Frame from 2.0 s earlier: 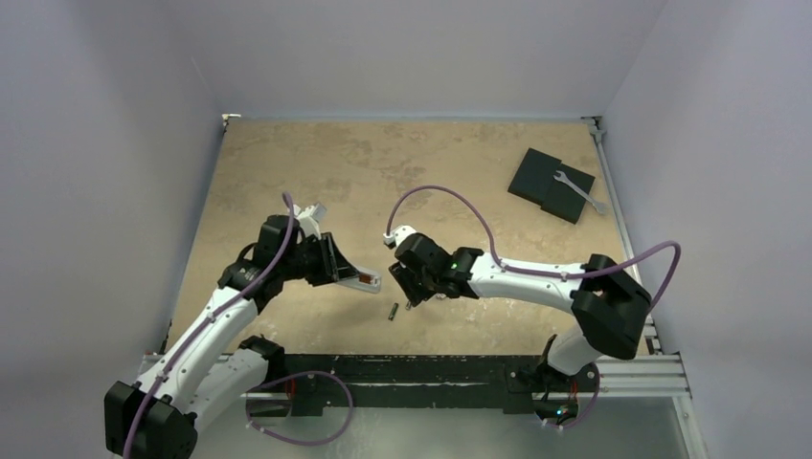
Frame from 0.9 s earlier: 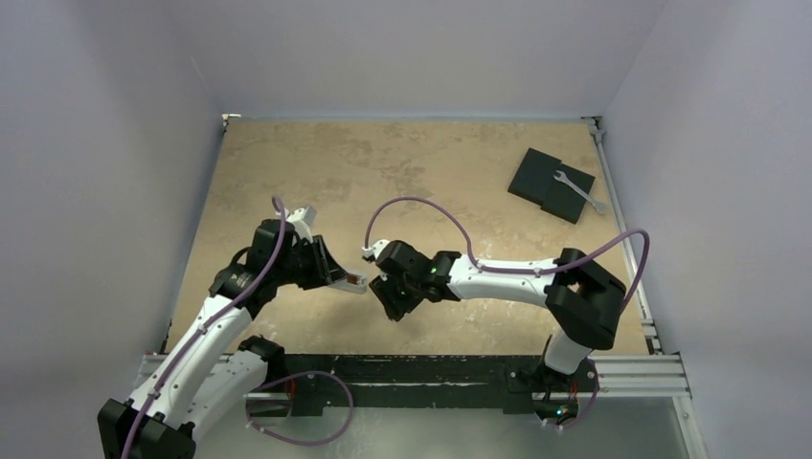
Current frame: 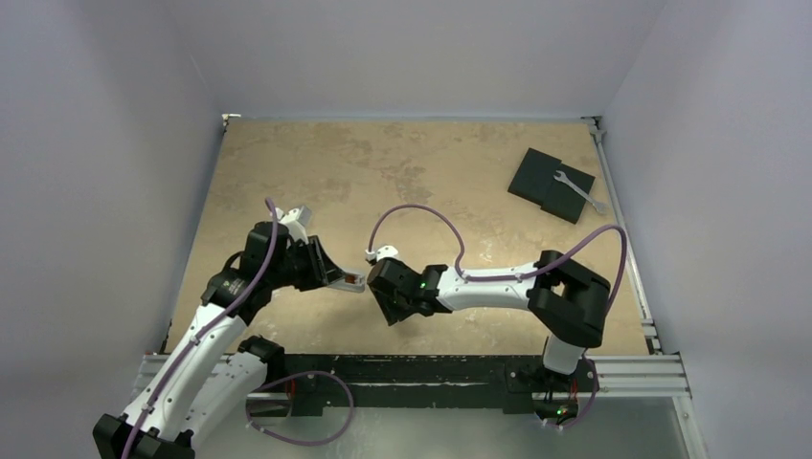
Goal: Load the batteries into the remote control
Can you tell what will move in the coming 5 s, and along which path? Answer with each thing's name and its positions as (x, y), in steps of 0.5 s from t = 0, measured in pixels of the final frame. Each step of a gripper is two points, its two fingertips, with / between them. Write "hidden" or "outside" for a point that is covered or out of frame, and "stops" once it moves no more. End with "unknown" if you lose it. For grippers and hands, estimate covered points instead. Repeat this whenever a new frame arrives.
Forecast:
white remote control: (337, 278) (337, 278) (337, 278) (344, 283) (356, 290) (368, 294) (378, 298) (387, 300) stops
robot's left gripper: (337, 275)/(343, 273) (336, 275)/(343, 273) (337, 275)/(343, 273) (343, 279)/(350, 277) (354, 286)/(360, 284) (363, 292)/(368, 290) (373, 297)/(378, 294) (382, 296)/(386, 293) (376, 303)/(385, 298) (368, 303)/(383, 297) (354, 298)/(374, 292)
robot's right gripper: (387, 315)/(399, 308) (385, 315)/(396, 308) (390, 312)/(391, 312) (393, 313)/(394, 312) (405, 309)/(405, 309) (416, 302)/(416, 302) (420, 295)/(420, 295) (419, 293)/(419, 292) (419, 295)/(420, 294) (416, 296)/(416, 295) (411, 297)/(411, 296)

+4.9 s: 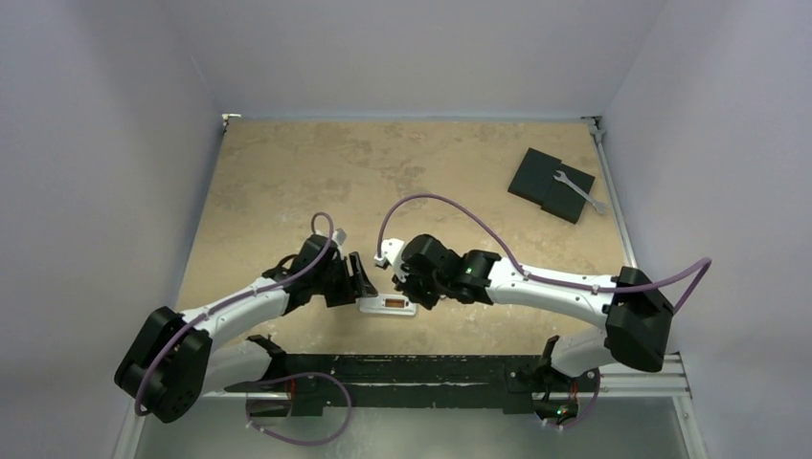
robot's left gripper: (356, 298)/(376, 292) (344, 277)/(366, 273) (327, 252)/(349, 249) (309, 243)/(333, 240) (308, 243)/(331, 239) (307, 242)/(331, 239) (307, 242)/(331, 239) (307, 242)/(331, 239) (308, 243)/(332, 240) (316, 249)/(340, 246) (328, 261)/(349, 257)
robot's right gripper: (412, 297)/(412, 296) (406, 298)/(406, 298) (403, 302)/(403, 302) (401, 304)/(401, 302) (400, 305)/(401, 301) (399, 306)/(399, 300) (399, 307)/(400, 301) (398, 310)/(398, 302) (396, 306)/(397, 298) (393, 293)/(397, 286) (390, 304)/(399, 295)

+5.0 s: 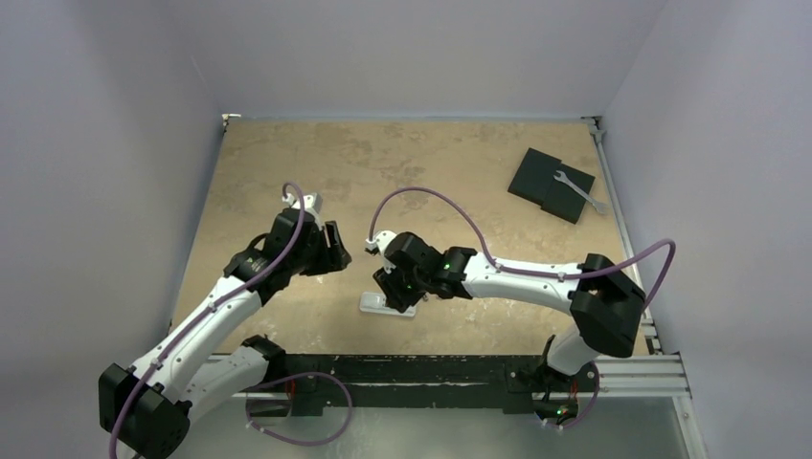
robot's left gripper: (328, 261)/(349, 258) (328, 261)/(350, 258) (328, 261)/(350, 257) (328, 261)/(350, 257) (328, 261)/(350, 257) (329, 261)/(350, 258) (333, 265)/(353, 261) (343, 280)/(363, 276) (353, 291)/(369, 287) (358, 297)/(371, 293) (361, 298)/(372, 295)

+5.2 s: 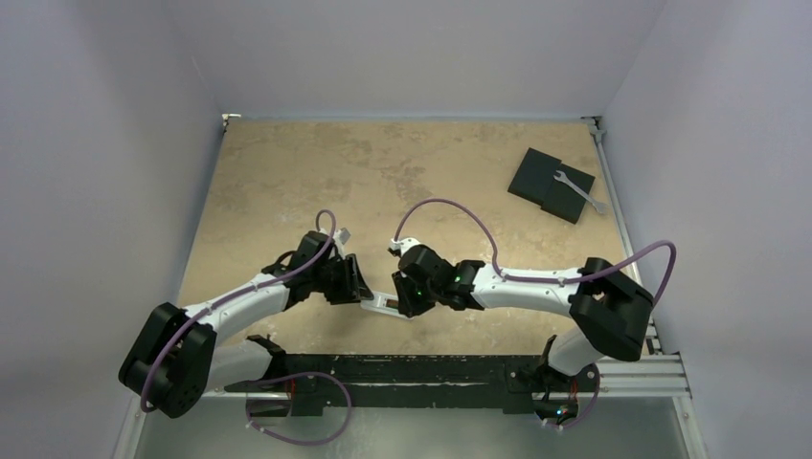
robot's left gripper: (362, 298)/(372, 296) (362, 299)/(372, 296) (362, 298)/(372, 296) (362, 299)/(371, 297) (362, 299)/(371, 297) (362, 299)/(372, 297) (362, 299)/(372, 297) (359, 301)/(374, 298) (360, 303)/(376, 299) (368, 310)/(385, 305) (368, 312)/(385, 307)
robot's right gripper: (400, 309)/(405, 306) (400, 309)/(405, 306) (401, 308)/(404, 307) (402, 308)/(403, 307) (402, 308)/(403, 307) (397, 308)/(398, 307) (395, 304)/(397, 303) (397, 293)/(404, 286) (402, 287)/(413, 279) (409, 280)/(422, 270) (414, 286)/(428, 276)

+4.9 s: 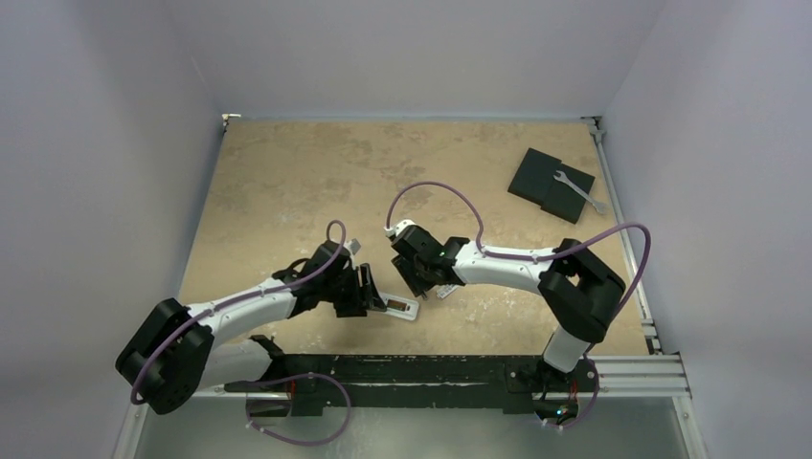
robot's left gripper: (368, 312)/(385, 307) (373, 307)/(390, 303) (377, 304)/(394, 299) (378, 303)/(395, 299) stops
robot's right gripper: (414, 286)/(428, 276) (418, 289)/(432, 279) (428, 288)/(431, 287) (428, 296)/(429, 295) (421, 298)/(422, 298) (410, 297)/(411, 297) (403, 292)/(404, 292) (402, 284)/(404, 283) (398, 279)/(407, 274) (403, 281)/(412, 275) (407, 287)/(415, 280)

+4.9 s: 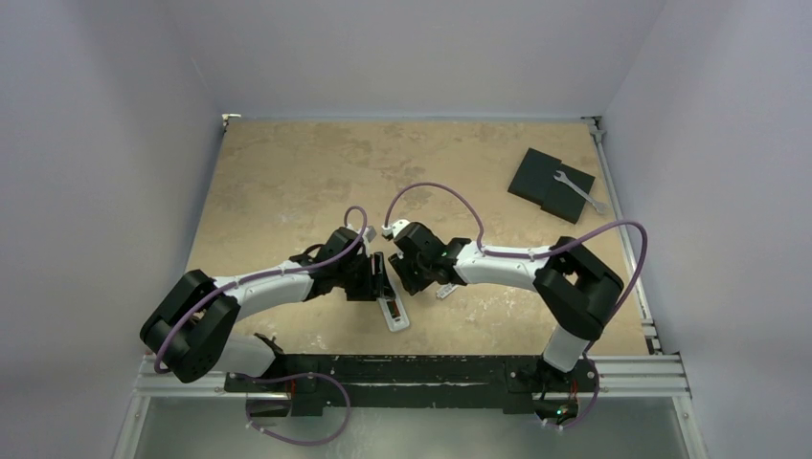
small dark battery: hidden hidden hidden hidden (422, 269) (429, 268) (433, 268) (431, 269) (425, 275) (412, 284) hidden
robot's left gripper: (376, 297)/(393, 295) (376, 296)/(393, 295) (374, 292)/(391, 290) (379, 286)/(397, 285) (399, 286)/(416, 286) (410, 295)/(427, 297) (401, 287)/(419, 290) (385, 269)/(405, 272) (362, 268)/(384, 268) (345, 280)/(376, 277) (347, 290)/(376, 283)
robot's right gripper: (406, 286)/(415, 279) (412, 284)/(415, 281) (416, 284)/(418, 283) (420, 276)/(421, 275) (427, 273)/(428, 272) (434, 272)/(435, 271) (438, 271)/(440, 270) (438, 273)/(440, 272) (434, 278)/(435, 277) (419, 289)/(420, 287) (409, 298)/(410, 297)

